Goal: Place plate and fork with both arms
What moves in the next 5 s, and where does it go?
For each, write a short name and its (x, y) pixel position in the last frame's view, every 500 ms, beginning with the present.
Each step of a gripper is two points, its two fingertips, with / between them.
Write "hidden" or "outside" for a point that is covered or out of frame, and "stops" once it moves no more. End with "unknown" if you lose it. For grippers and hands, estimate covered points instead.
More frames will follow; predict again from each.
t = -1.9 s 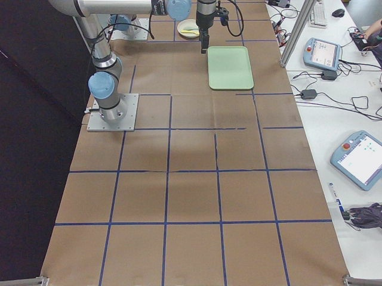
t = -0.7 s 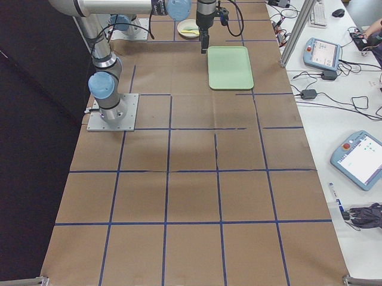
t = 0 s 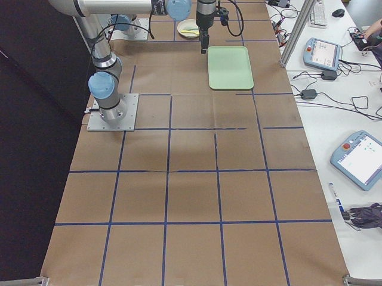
robot's left gripper: outside outside outside outside outside outside outside/(191, 2) (193, 4)/(192, 8) (193, 9)/(192, 13) (192, 14)/(192, 17) (193, 16)/(193, 19)

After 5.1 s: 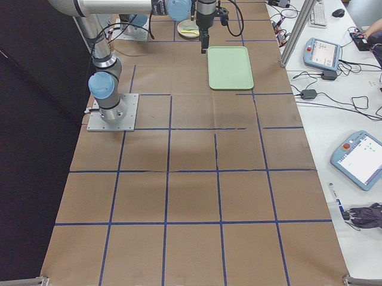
cream round plate: (189, 29) (189, 29) (189, 29) (189, 29) (196, 30) (205, 33) (214, 35) (222, 45) (230, 57) (232, 62) (232, 63)
yellow plastic fork: (190, 32) (190, 32) (190, 32) (190, 32) (197, 34) (206, 36) (214, 39) (222, 49) (230, 62) (232, 66) (232, 67)
pale green spoon: (191, 28) (191, 28) (191, 28) (191, 28) (197, 30) (207, 32) (216, 34) (224, 44) (231, 57) (233, 61) (233, 62)
robot's left gripper: (193, 17)/(193, 19) (192, 19)/(192, 21) (192, 20)/(192, 21) (192, 20)/(192, 20) (193, 20)/(193, 20) (200, 19)/(200, 20) (212, 25)/(212, 25) (225, 37)/(225, 38) (229, 48)/(230, 49) (230, 53)/(230, 53) (230, 53)/(230, 53)

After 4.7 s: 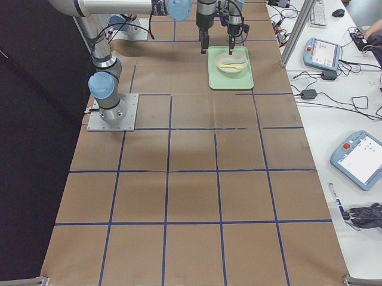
robot's left gripper: (230, 53)/(230, 53) (230, 52)/(230, 53) (230, 39)/(230, 44) (218, 17)/(220, 22) outside outside outside stops
robot's right gripper: (201, 42)/(203, 54) (201, 41)/(203, 53) (201, 42)/(203, 54) (201, 41)/(203, 54) (204, 42)/(206, 53) (211, 41)/(213, 52) (220, 36)/(222, 47) (226, 37)/(227, 47) (227, 45)/(228, 54) (228, 52)/(228, 60) (229, 58)/(229, 64)

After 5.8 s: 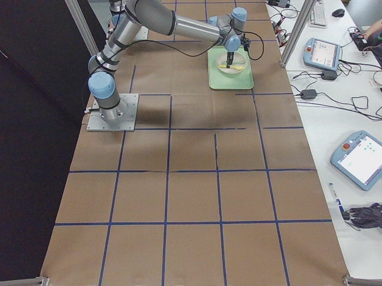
yellow plastic fork: (232, 67) (232, 67) (232, 66) (233, 65) (234, 64) (232, 66) (230, 67) (231, 74) (232, 80) (232, 83) (232, 83)
robot's right gripper: (228, 63)/(228, 67) (229, 65)/(229, 70) (229, 66)/(229, 69) (230, 66)/(230, 68) (231, 63)/(231, 64) (230, 55)/(230, 57) (228, 66)/(228, 68) (228, 78)/(228, 80) (228, 80)/(228, 82) (230, 80)/(230, 83) (230, 69)/(230, 80)

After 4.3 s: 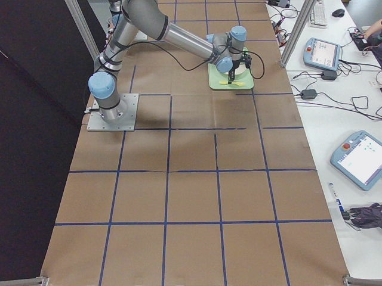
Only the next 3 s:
robot's right gripper: (229, 81)/(229, 83) (231, 76)/(231, 83) (226, 63)/(227, 74) (210, 53)/(212, 64) (195, 45)/(196, 56) stops

